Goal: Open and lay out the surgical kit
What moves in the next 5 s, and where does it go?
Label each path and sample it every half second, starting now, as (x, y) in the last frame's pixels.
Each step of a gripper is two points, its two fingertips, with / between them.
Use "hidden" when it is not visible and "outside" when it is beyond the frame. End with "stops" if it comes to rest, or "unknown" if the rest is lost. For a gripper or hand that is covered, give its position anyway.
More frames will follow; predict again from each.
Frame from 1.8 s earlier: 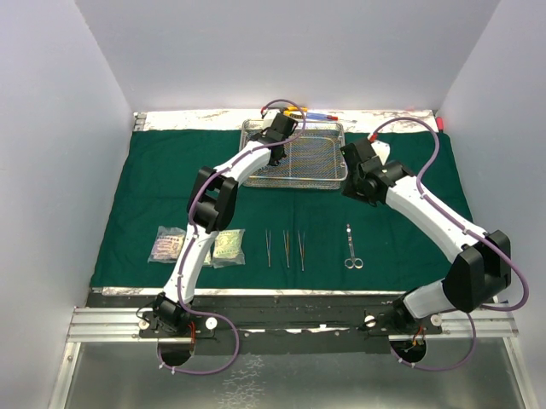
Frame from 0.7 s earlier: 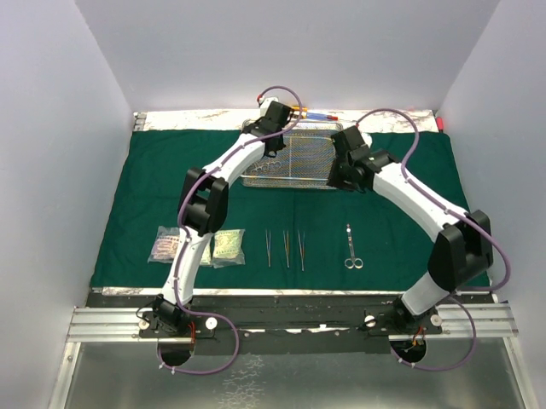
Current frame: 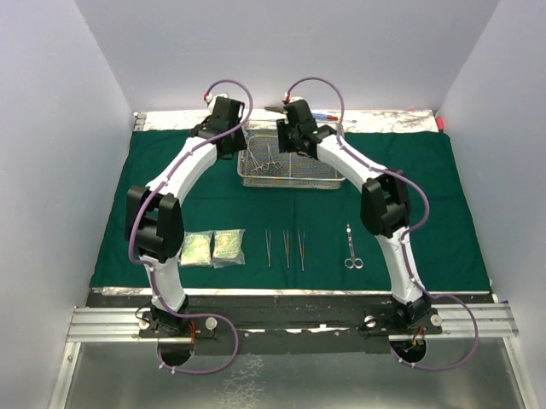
steel ring-handled forceps: (270, 158) (270, 158) (270, 158) (270, 158) (272, 159) (273, 160) (278, 162) (289, 159) (306, 170) (324, 185) (326, 231)
robot's left gripper: (225, 149)/(239, 146) (222, 164)/(234, 159) (223, 166)/(235, 161) (222, 167)/(235, 162) (222, 167)/(235, 162) (222, 167)/(234, 162) (222, 166)/(234, 161) (223, 164)/(236, 160) (242, 148)/(259, 142) (242, 150)/(260, 144) (237, 156)/(255, 151)
robot's right gripper: (279, 147)/(289, 145) (271, 155)/(277, 153) (271, 157)/(276, 154) (272, 156)/(277, 153) (269, 157)/(274, 155) (271, 159)/(271, 159) (279, 162)/(279, 162) (290, 154)/(290, 154) (297, 142)/(297, 142) (324, 179)/(324, 179) (327, 235)/(327, 235)

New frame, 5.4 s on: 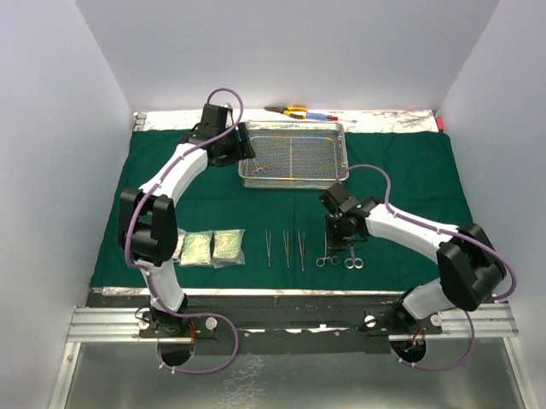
steel ring-handled forceps: (257, 163) (257, 163) (257, 163) (257, 163) (257, 163) (257, 163) (257, 163) (262, 164) (276, 161) (300, 150) (313, 169)
robot's left gripper: (236, 161)/(255, 156) (236, 162)/(254, 157) (235, 161)/(254, 156) (235, 161)/(253, 156) (226, 159)/(246, 154) (218, 172)/(235, 165) (213, 175)/(230, 168) (212, 175)/(229, 167) (211, 173)/(229, 166) (216, 169)/(233, 162) (217, 169)/(234, 162)
robot's right gripper: (330, 251)/(330, 251) (329, 253)/(329, 253) (330, 251)/(330, 251) (329, 245)/(331, 245) (291, 179)/(301, 177) (257, 156)/(267, 152) (248, 162)/(257, 156) (256, 163)/(256, 163) (278, 154)/(278, 154) (301, 141)/(301, 141) (341, 164)/(341, 164)

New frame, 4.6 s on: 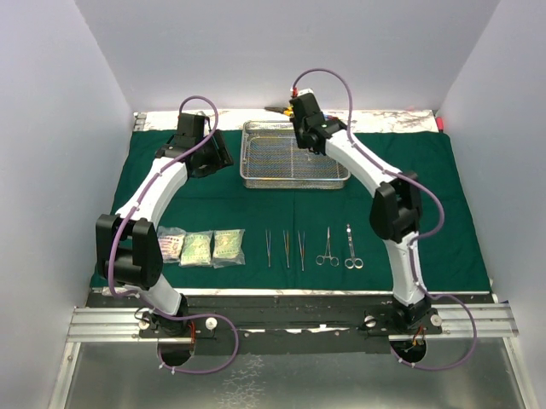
steel ring-handled forceps: (310, 154) (313, 170) (313, 170) (313, 168) (314, 160) (315, 152) (314, 151) (312, 152) (310, 153) (328, 172) (349, 196)
robot's left gripper: (217, 169)/(234, 162) (217, 169)/(234, 162) (218, 169)/(235, 162) (219, 166)/(236, 159) (224, 160)/(240, 154) (238, 154)/(255, 147) (283, 141)/(301, 134) (297, 139)/(307, 131) (308, 139)/(308, 139) (315, 147)/(315, 147) (371, 196)/(371, 196)
robot's right gripper: (307, 140)/(307, 140) (337, 170)/(339, 170) (308, 167)/(316, 165) (310, 172)/(316, 170) (311, 171)/(311, 171) (312, 151)/(312, 151) (313, 151)/(313, 151) (309, 151)/(309, 151) (308, 153)/(308, 153) (323, 149)/(335, 150) (385, 178)/(399, 185)

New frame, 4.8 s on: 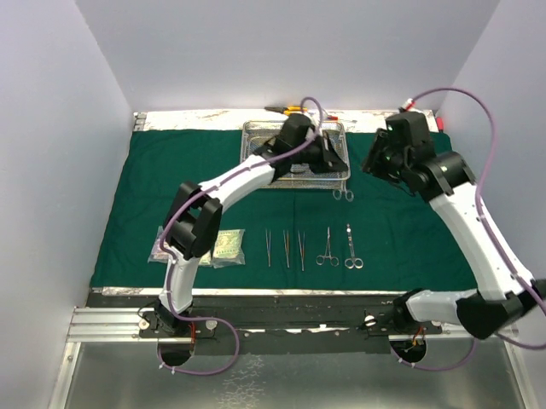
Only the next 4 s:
steel ring-handled forceps: (342, 186) (359, 211) (375, 236) (383, 251) stops
robot's left gripper: (348, 169)/(348, 169) (393, 224)/(393, 224) (390, 235)/(390, 235) (386, 237)/(386, 237) (379, 237)/(381, 237) (370, 232)/(383, 232) (348, 206)/(366, 208) (236, 166)/(261, 165) (113, 174)/(136, 165)
robot's right gripper: (365, 164)/(378, 169) (403, 202)/(416, 210) (409, 212)/(422, 220) (407, 214)/(420, 222) (406, 215)/(419, 223) (406, 215)/(419, 224) (406, 208)/(420, 217) (409, 184)/(439, 200) (434, 169)/(467, 186)

